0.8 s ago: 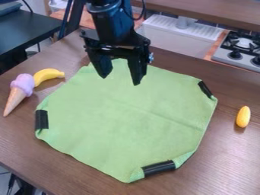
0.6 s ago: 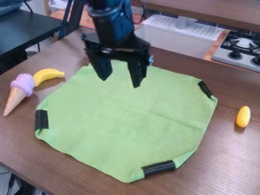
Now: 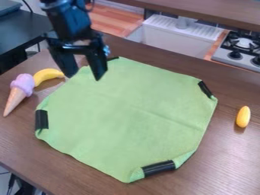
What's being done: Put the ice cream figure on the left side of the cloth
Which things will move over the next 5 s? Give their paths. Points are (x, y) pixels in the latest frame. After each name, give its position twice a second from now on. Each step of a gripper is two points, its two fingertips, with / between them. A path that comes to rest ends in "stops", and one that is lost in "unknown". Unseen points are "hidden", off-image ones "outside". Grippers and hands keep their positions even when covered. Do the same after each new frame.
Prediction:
toy ice cream cone: (19, 92) (19, 92) (19, 92) (19, 92) (19, 92) (24, 96) (28, 94) (39, 83) (45, 68) (63, 94) (78, 117)
black robot gripper: (69, 78)/(97, 81) (39, 78)/(68, 85) (21, 76)/(49, 81) (4, 73)/(30, 77) (5, 84)/(30, 90) (15, 95)/(39, 101) (23, 95)/(47, 102) (29, 87)/(57, 91) (32, 75)/(63, 76) (51, 106)/(81, 100) (64, 122)/(95, 114)

